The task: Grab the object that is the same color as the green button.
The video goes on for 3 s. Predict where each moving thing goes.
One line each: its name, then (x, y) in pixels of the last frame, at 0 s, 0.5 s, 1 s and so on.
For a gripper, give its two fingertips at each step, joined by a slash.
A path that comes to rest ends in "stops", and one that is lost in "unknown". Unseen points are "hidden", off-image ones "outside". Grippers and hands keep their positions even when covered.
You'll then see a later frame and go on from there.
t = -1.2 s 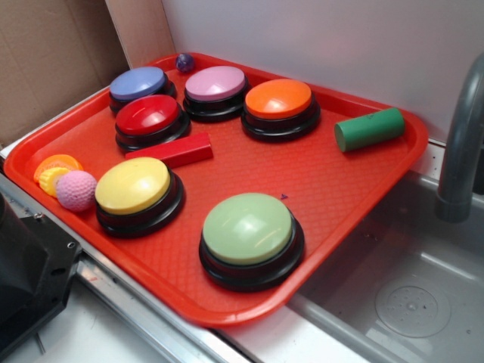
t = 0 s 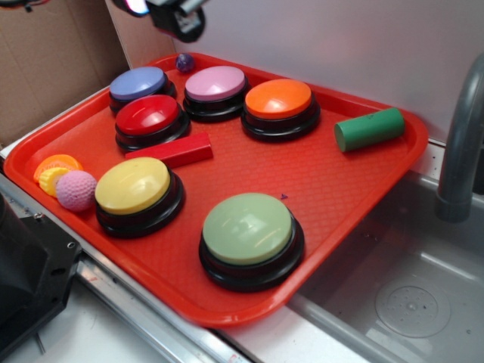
green cylinder: (369, 129) (369, 129) (369, 129) (369, 129) (368, 129) (360, 132) (310, 75)
robot's right gripper: (157, 27)/(196, 45) (253, 64)/(288, 86) (315, 96)/(348, 125) (345, 120)/(376, 151) (346, 126)/(374, 153) (342, 135)/(366, 157) (278, 81)/(305, 100)

